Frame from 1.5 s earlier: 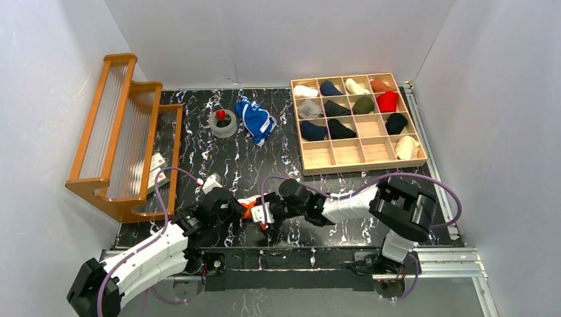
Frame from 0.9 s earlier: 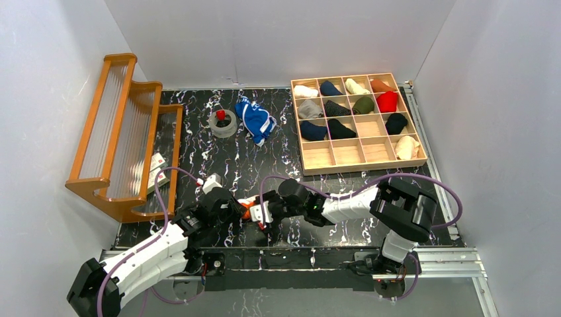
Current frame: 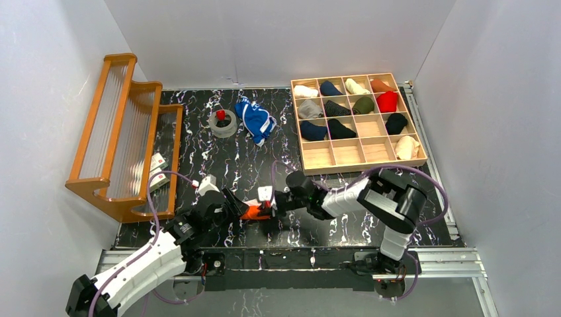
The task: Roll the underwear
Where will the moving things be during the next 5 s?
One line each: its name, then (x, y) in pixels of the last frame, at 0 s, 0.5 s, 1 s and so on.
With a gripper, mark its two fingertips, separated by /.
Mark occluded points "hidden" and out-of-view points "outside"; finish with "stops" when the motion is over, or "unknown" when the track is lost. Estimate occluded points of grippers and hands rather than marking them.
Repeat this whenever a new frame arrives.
robot's right gripper: (258, 214)/(258, 213) (264, 211)/(264, 210) (265, 211)/(265, 209) (265, 211)/(265, 204) (272, 202)/(277, 184) (270, 203)/(278, 180) (264, 222)/(262, 200) (258, 218)/(257, 202) (259, 215)/(259, 204) (260, 214)/(259, 203) (263, 221)/(264, 203)

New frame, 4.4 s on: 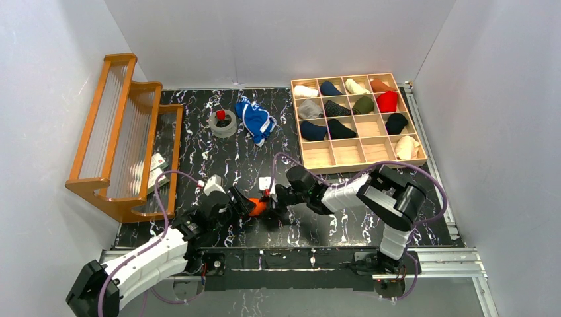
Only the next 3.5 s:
orange underwear: (258, 207) (258, 207) (258, 208) (257, 206) (257, 203) (292, 175) (336, 142) (367, 117)
robot's left gripper: (243, 211)/(255, 205) (248, 208)/(255, 203) (249, 207)/(256, 203) (247, 207)/(254, 203) (234, 209)/(250, 200) (226, 208)/(244, 198) (229, 208)/(249, 199) (231, 205)/(251, 198)
robot's right gripper: (260, 215)/(260, 204) (260, 216)/(260, 202) (262, 222)/(263, 201) (257, 214)/(257, 202) (263, 207)/(264, 196) (283, 165)/(287, 155) (351, 118)/(358, 110) (369, 123)/(374, 115)

